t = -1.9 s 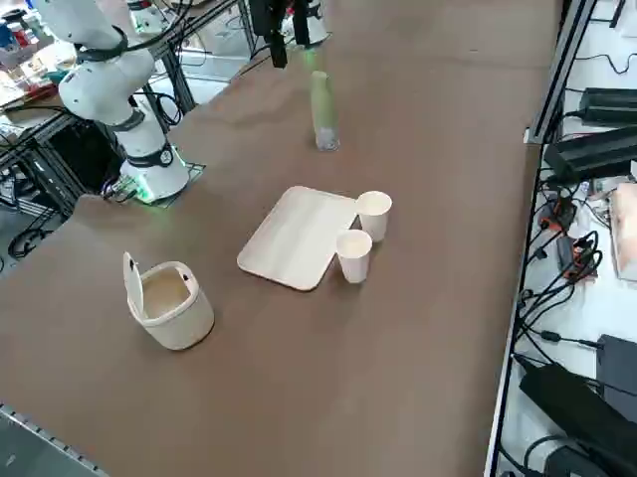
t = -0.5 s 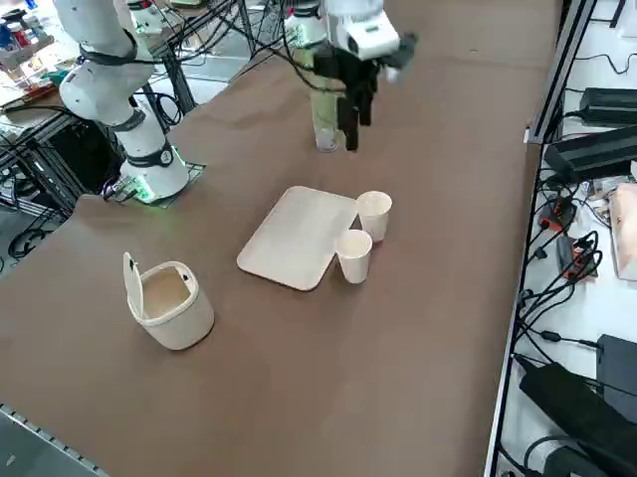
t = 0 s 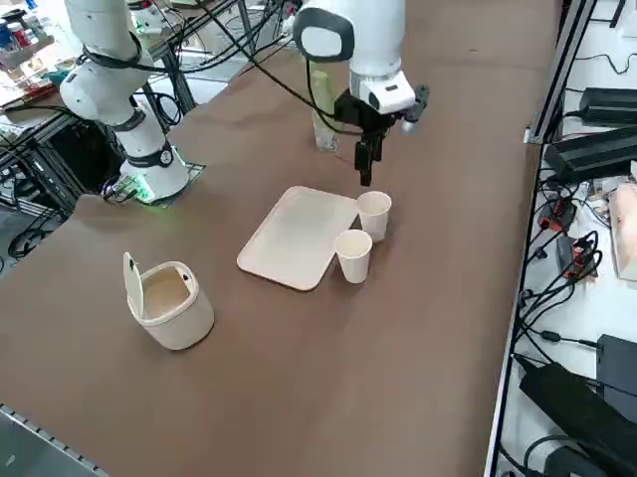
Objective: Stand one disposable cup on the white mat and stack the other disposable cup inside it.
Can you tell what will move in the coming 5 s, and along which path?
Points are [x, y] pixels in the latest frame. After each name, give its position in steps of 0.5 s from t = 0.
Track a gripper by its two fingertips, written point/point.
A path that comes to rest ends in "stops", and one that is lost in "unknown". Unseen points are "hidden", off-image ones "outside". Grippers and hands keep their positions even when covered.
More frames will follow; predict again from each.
white paper cup: [374, 215] [374, 215] [374, 215] [357, 207] [339, 199] [321, 191] [313, 199] [305, 207] [299, 214] stops
gripper: [365, 185]/[377, 160] [370, 200]/[380, 176] [369, 214]/[378, 192] [373, 210]/[376, 204] [375, 190]/[375, 190] [327, 182]/[328, 182] [308, 199]/[308, 198] [303, 206]/[304, 205] [297, 211]/[310, 195] [301, 187]/[320, 166] [325, 189]/[344, 167]

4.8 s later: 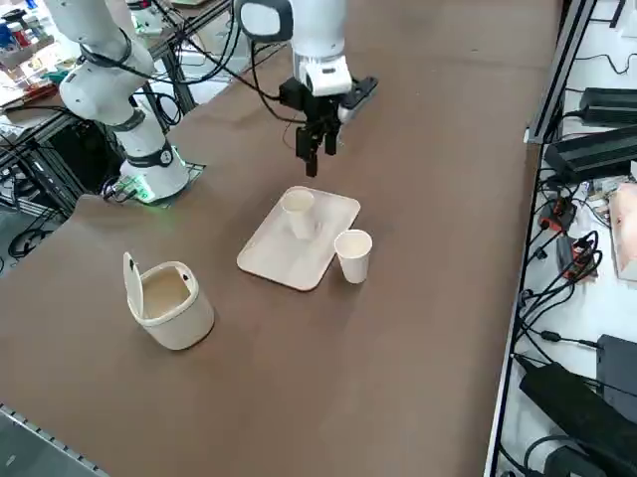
white paper cup: [353, 254] [353, 254] [353, 254] [353, 254] [353, 255] [347, 249] [327, 216] [308, 188] [292, 179] [286, 181] [286, 186]
gripper: [312, 176]/[331, 155] [340, 212]/[357, 190] [355, 239]/[370, 216] [353, 247]/[366, 228] [354, 248]/[363, 236] [360, 242]/[361, 242] [349, 214]/[349, 213] [313, 172]/[314, 172] [299, 167]/[299, 167] [290, 171]/[291, 171] [295, 171]/[296, 171]

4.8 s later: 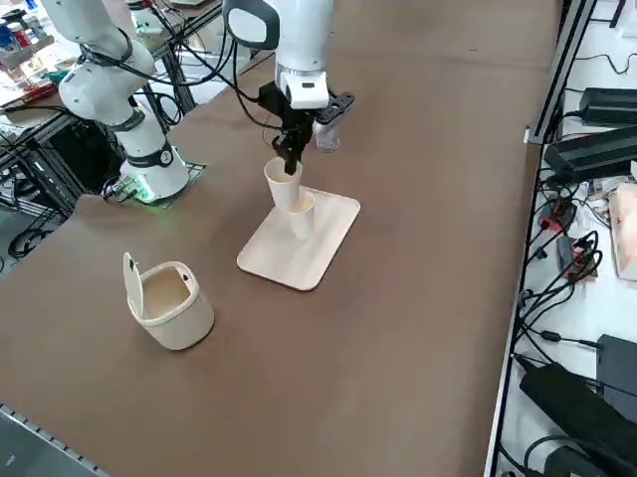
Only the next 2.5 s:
white paper cup: [284, 182] [288, 191] [293, 200] [298, 210] stops
gripper: [292, 171]/[293, 170] [299, 171]/[299, 171] [299, 172]/[302, 170] [293, 174]/[308, 160] [278, 132]/[299, 108] [271, 83]/[295, 58]

